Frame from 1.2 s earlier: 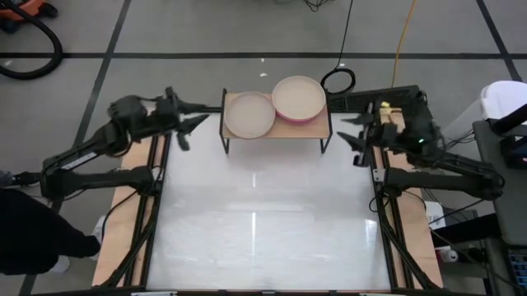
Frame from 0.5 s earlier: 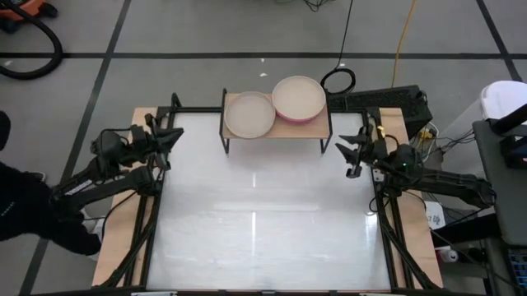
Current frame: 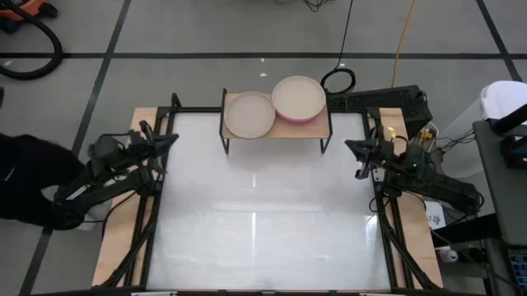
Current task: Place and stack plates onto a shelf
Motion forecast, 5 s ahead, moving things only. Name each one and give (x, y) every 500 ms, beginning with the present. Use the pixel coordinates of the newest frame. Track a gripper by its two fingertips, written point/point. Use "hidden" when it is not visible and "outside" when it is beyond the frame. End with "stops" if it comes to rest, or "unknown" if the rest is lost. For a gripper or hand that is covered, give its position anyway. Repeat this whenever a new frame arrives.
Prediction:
robot's left gripper: (179, 135)/(179, 135) (195, 144)/(195, 144) (203, 147)/(203, 147) stops
robot's right gripper: (346, 141)/(346, 140) (337, 146)/(337, 146) (335, 149)/(335, 148) (332, 152)/(332, 152) stops

